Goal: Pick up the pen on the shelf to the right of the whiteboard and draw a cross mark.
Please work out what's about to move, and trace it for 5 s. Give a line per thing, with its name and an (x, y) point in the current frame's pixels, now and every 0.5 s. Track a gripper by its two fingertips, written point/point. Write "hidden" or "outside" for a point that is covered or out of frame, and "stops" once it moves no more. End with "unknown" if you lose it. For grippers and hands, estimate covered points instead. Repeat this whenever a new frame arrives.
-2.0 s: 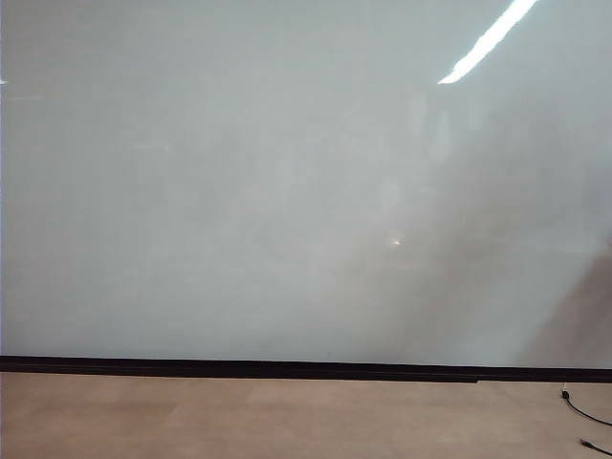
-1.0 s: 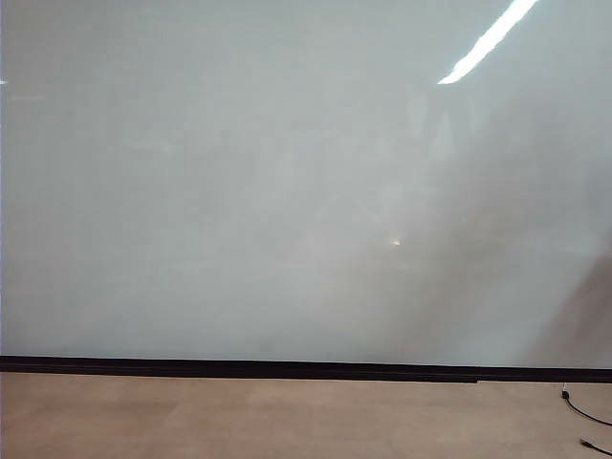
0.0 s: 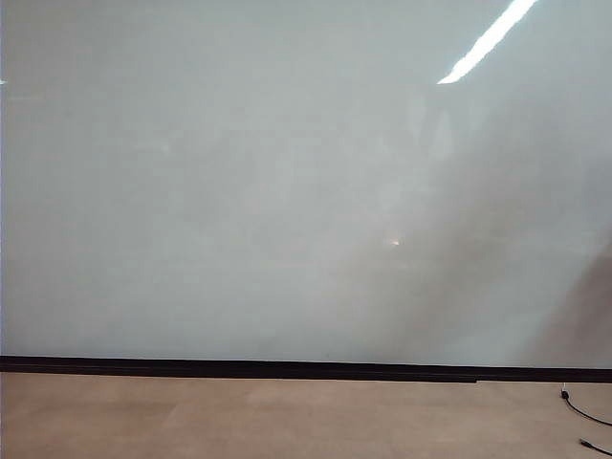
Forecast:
black and white marker pen: hidden hidden hidden hidden hidden hidden hidden (600, 113) (520, 123) (424, 113) (353, 107)
robot's right gripper: outside outside outside outside outside outside outside outside (526, 106)/(532, 108) (443, 102)/(448, 105) (362, 101)/(367, 105)

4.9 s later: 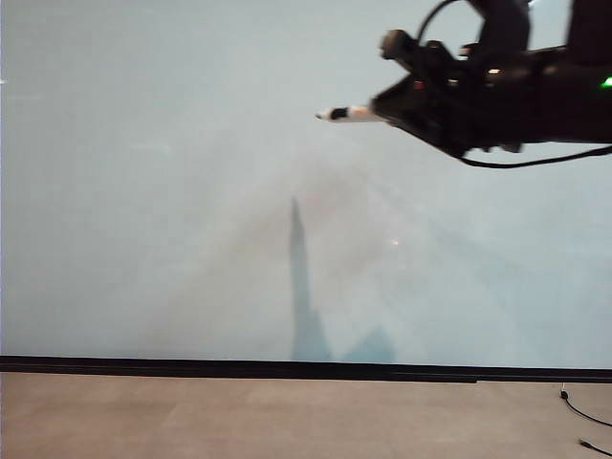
black and white marker pen: (361, 114) (336, 89) (326, 88) (321, 90) (332, 99) (348, 113) (385, 139) (382, 129) (362, 105) (326, 134) (315, 145)
robot's right gripper: (376, 107)/(381, 110) (342, 80)/(346, 84) (328, 82)/(332, 85) (332, 85)/(336, 88) (337, 88)/(342, 91) (360, 107)/(365, 110) (388, 129)/(394, 132) (415, 145)/(421, 148) (375, 85)/(381, 86) (337, 118)/(342, 117) (322, 134)/(326, 133)

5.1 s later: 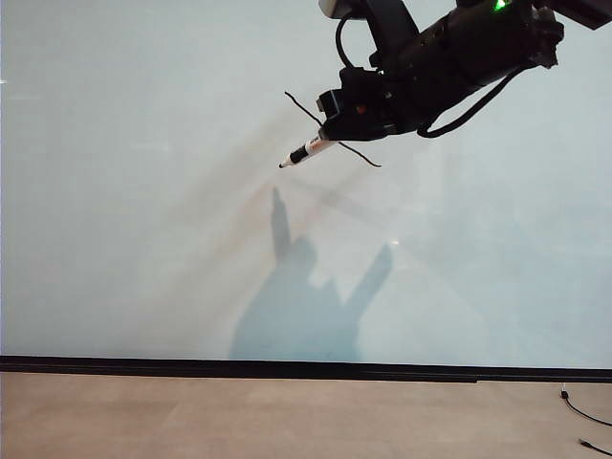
black and white marker pen: (314, 146) (311, 140) (316, 136) (324, 129) (340, 118) (361, 98) (386, 74) (412, 55) (506, 51) (595, 90) hidden
robot's right gripper: (321, 134)/(325, 133) (320, 127)/(324, 127) (325, 126)/(330, 126) (334, 116)/(339, 115) (350, 105)/(354, 104) (371, 83)/(375, 81) (393, 56)/(398, 54) (411, 34)/(416, 33) (530, 26)/(536, 25) outside outside

